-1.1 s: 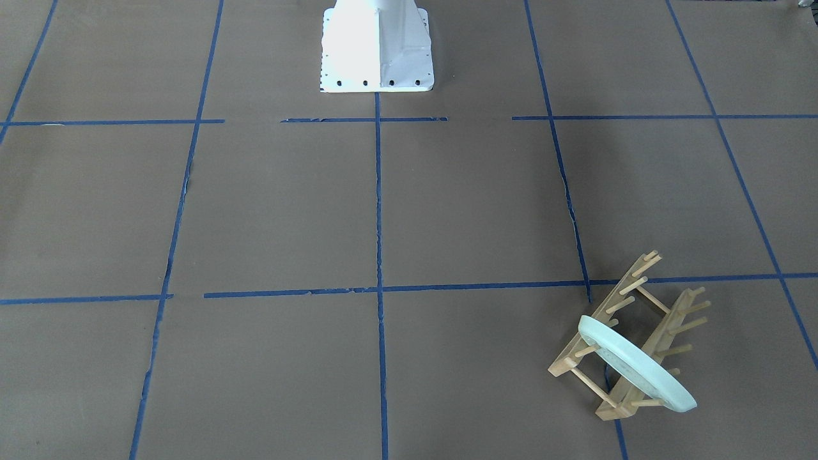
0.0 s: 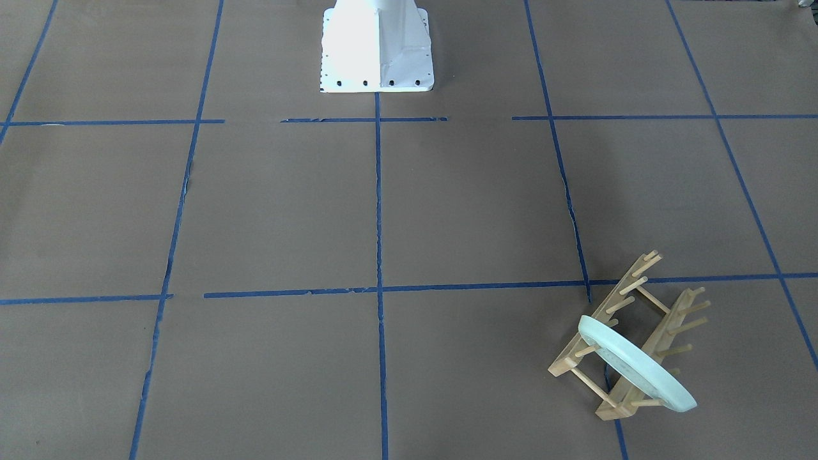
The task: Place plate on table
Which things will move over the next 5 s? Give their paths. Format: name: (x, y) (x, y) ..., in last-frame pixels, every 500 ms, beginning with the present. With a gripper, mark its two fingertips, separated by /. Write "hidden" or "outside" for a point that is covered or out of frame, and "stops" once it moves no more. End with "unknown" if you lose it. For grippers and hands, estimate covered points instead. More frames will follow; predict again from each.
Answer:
pale green plate: (635, 364) (635, 364) (635, 364) (635, 364) (635, 364) (635, 364) (637, 365) (639, 365) (625, 341) (605, 305) (553, 256)
robot's left gripper: outside outside (789, 299)/(770, 307) (684, 337)/(690, 362) (650, 350)/(657, 376) (662, 364)/(671, 387) (670, 370)/(679, 390) (666, 377)/(670, 386) (679, 369)/(679, 370) (663, 327)/(663, 327) (516, 272)/(515, 272)

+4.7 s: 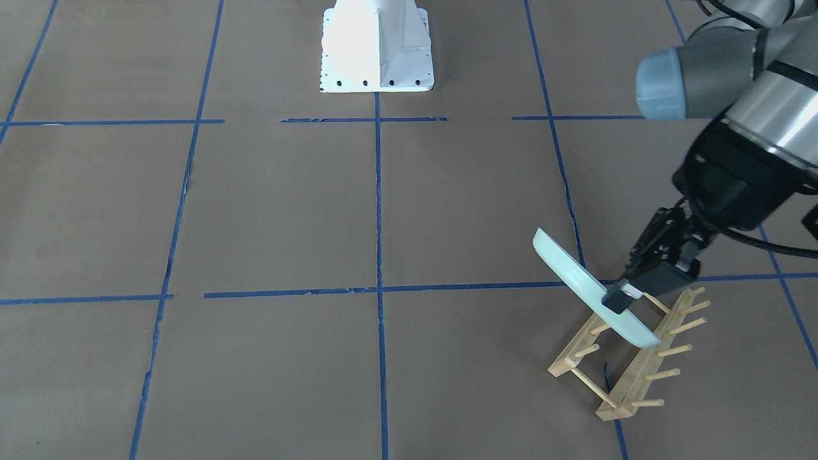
pale green plate: (596, 289) (517, 228) (486, 198) (482, 185) stops
robot's left gripper: (610, 304)/(610, 305) (467, 242)/(466, 243) (444, 210)/(443, 211) (448, 205)/(447, 205) (460, 195)/(440, 207) (528, 203)/(476, 214) (736, 229)/(671, 222) outside/(806, 181) outside outside outside

